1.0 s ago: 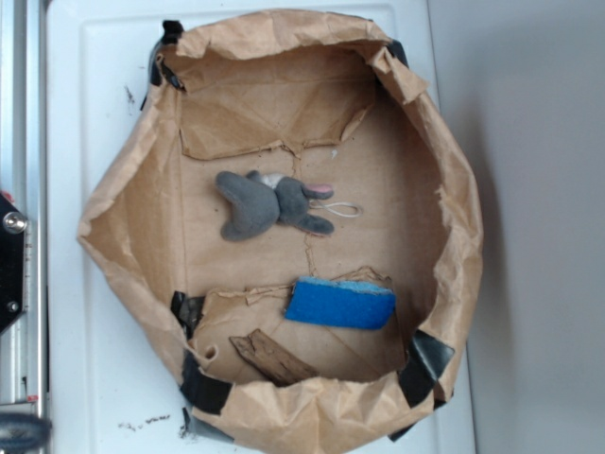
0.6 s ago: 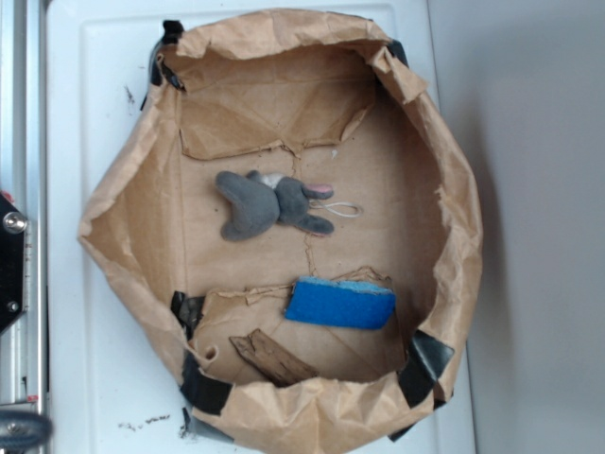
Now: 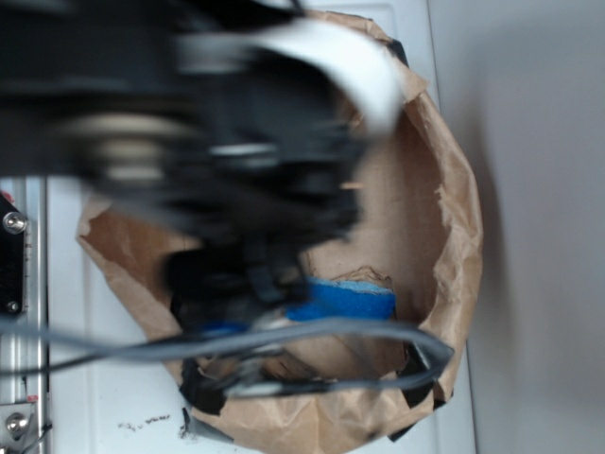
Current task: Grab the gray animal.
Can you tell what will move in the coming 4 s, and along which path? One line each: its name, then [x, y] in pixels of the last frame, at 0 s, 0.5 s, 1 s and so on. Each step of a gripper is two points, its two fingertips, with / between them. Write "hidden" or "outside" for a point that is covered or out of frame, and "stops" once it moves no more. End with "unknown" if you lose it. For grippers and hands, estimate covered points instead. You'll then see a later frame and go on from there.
gray plush bunny: hidden [270, 205] [270, 205] hidden hidden hidden hidden [262, 215] [263, 187]
black robot gripper: [248, 156]/[244, 307] [311, 140]/[307, 272] [319, 141]/[314, 265] [309, 152]/[306, 260] [302, 163]/[300, 253] [294, 175]/[294, 245] [290, 188]/[290, 241] [294, 192]/[292, 233] [304, 165]/[302, 210]

